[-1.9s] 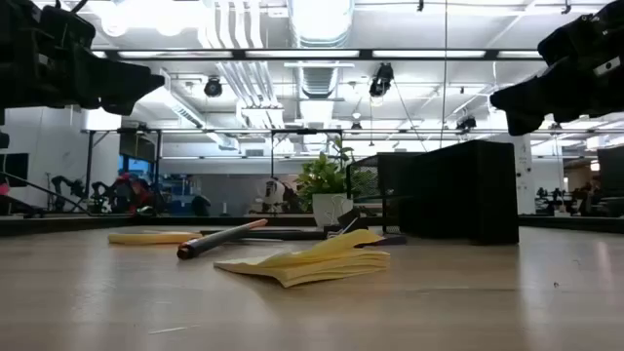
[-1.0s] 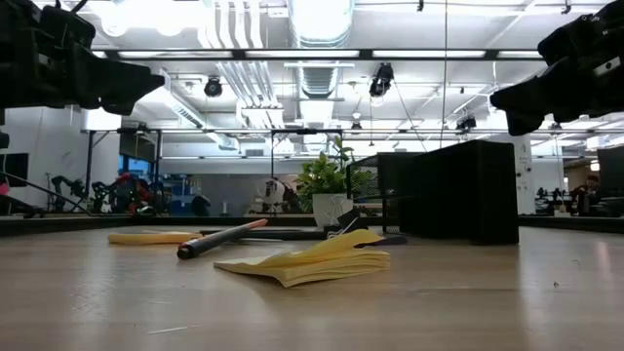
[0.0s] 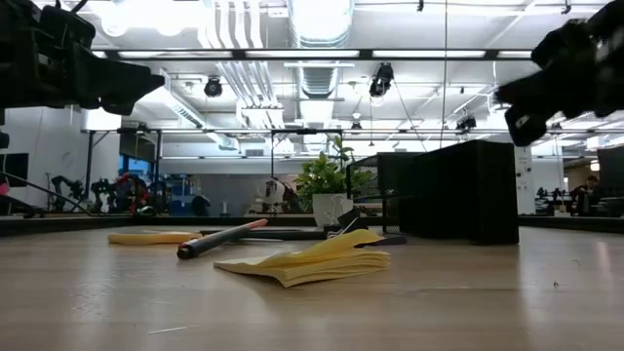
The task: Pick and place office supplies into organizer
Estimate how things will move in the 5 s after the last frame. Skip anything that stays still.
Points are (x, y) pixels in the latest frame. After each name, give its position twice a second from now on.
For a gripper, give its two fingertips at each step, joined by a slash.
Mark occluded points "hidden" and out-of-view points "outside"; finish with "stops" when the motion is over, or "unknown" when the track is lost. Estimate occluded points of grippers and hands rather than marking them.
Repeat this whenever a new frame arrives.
robot's right gripper: (497, 85)/(494, 89) (453, 40)/(451, 45) (434, 54)/(437, 60) (458, 57)/(460, 60) (428, 115)/(429, 116) (339, 127)/(359, 128) (335, 162)/(353, 157) (335, 106)/(337, 119) (361, 105)/(348, 116) (430, 70)/(443, 80) (463, 84)/(491, 89)

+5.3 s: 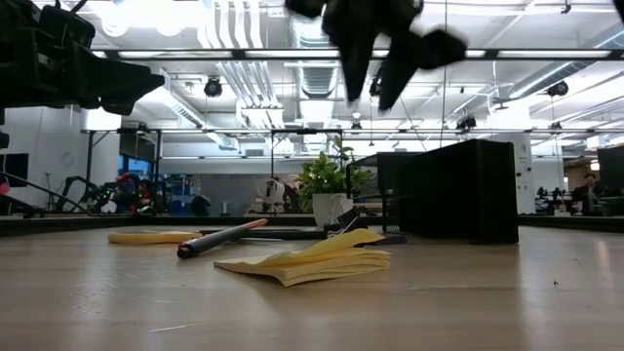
robot's left gripper: (162, 93)/(149, 87) (162, 93)/(149, 88) (162, 93)/(149, 87) (162, 93)/(149, 87) (162, 93)/(149, 87) (162, 52)/(153, 42) (167, 61)/(161, 38) (230, 84)/(231, 59) (318, 131)/(322, 105) (367, 167)/(374, 143) (381, 166)/(387, 143)
robot's right gripper: (355, 108)/(380, 117) (298, 118)/(301, 119) (333, 176)/(333, 176) (333, 171)/(333, 171) (337, 107)/(337, 107) outside outside outside outside outside outside

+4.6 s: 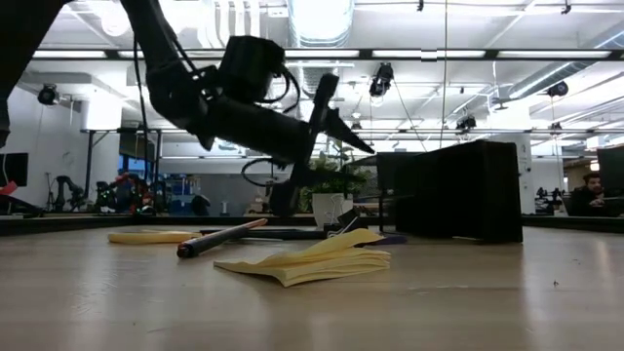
black mesh desk organizer: (437, 192) (438, 186) (404, 164) (323, 124) (294, 117) (334, 152) (360, 181) (375, 199) stops
robot's left gripper: (365, 175)/(372, 151) (383, 165)/(389, 146) (365, 114)/(365, 114) (317, 14)/(317, 14) (319, 61)/(319, 61) (364, 114)/(364, 114) (394, 151)/(393, 152) (369, 117)/(370, 120) (271, 178)/(275, 178) (251, 194)/(258, 190) (230, 173)/(237, 166)
robot's right gripper: outside outside outside outside outside outside/(495, 0) outside/(501, 5) (511, 2)/(511, 19) (489, 79)/(478, 80) (460, 122)/(437, 117) (426, 166)/(405, 160)

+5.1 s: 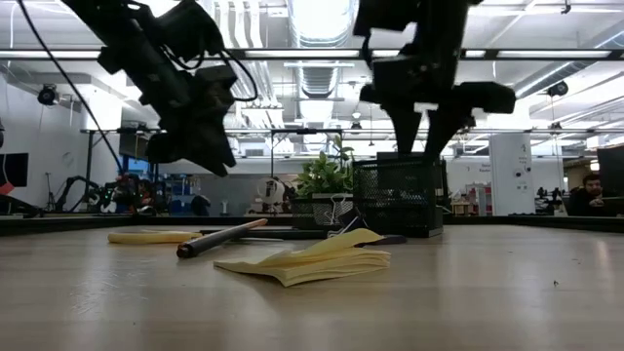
black mesh desk organizer: (375, 199) (408, 202) (416, 202) (422, 203) stops
robot's left gripper: (227, 173)/(233, 166) (216, 178)/(221, 171) (218, 172)/(223, 165) (216, 163)/(221, 155) (213, 160)/(218, 152) (213, 158)/(215, 150) (213, 158)/(215, 150) (213, 158)/(214, 151) (213, 158)/(214, 151) (212, 158)/(214, 151) (209, 160)/(210, 154)
robot's right gripper: (424, 169)/(405, 165) (411, 181)/(410, 181) (349, 152)/(349, 152) (352, 186)/(354, 186) (335, 148)/(347, 148) (345, 155)/(334, 154) (346, 207)/(340, 207) (339, 219)/(339, 219) (395, 140)/(395, 140) (393, 141)/(392, 141) (361, 202)/(358, 203)

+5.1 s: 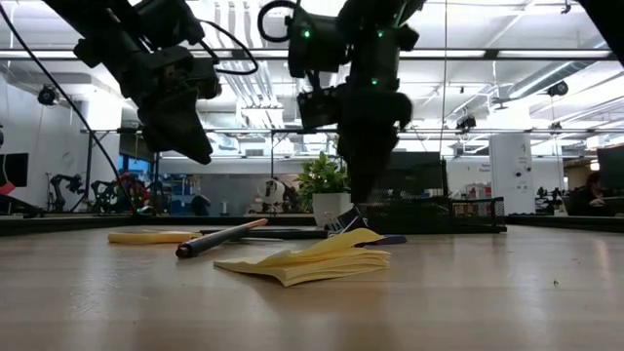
black binder clip: (351, 221) (359, 205) (367, 189) (384, 188) (410, 206) (410, 216) stops
robot's left gripper: (209, 160)/(210, 154) (200, 167)/(200, 161) (192, 177)/(192, 171) (195, 178)/(195, 173) (196, 178)/(196, 172) (196, 178)/(195, 173) (195, 179)/(194, 174) (190, 192)/(187, 190) (209, 230)/(204, 232) (212, 263)/(209, 265) (226, 232)/(226, 232)
robot's right gripper: (356, 204)/(353, 206) (357, 237)/(354, 240) (351, 226)/(351, 227) (409, 151)/(409, 151) (398, 187)/(399, 187) (359, 174)/(352, 172) (327, 215)/(318, 213) (313, 168)/(308, 167) (330, 128)/(323, 126) (355, 109)/(351, 106) (386, 13)/(391, 14)

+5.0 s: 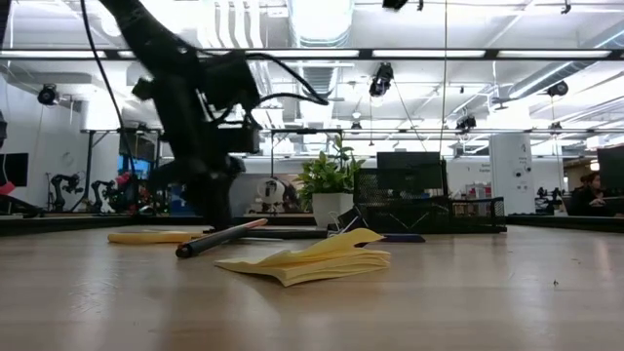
orange pencil: (230, 232) (230, 232) (230, 232) (230, 232) (230, 232) (214, 227) (283, 12) hidden hidden hidden hidden
robot's left gripper: (226, 232)/(226, 232) (260, 151)/(259, 151) (237, 188)/(244, 183) (250, 194)/(266, 188) (252, 234)/(268, 233) (263, 233)/(264, 233) outside outside outside outside outside
robot's right gripper: (386, 13)/(391, 14) (415, 26)/(418, 25) (427, 58)/(434, 56) (423, 57)/(433, 53) (426, 51)/(435, 48) (426, 51)/(435, 48) (421, 5)/(435, 9) outside outside outside outside

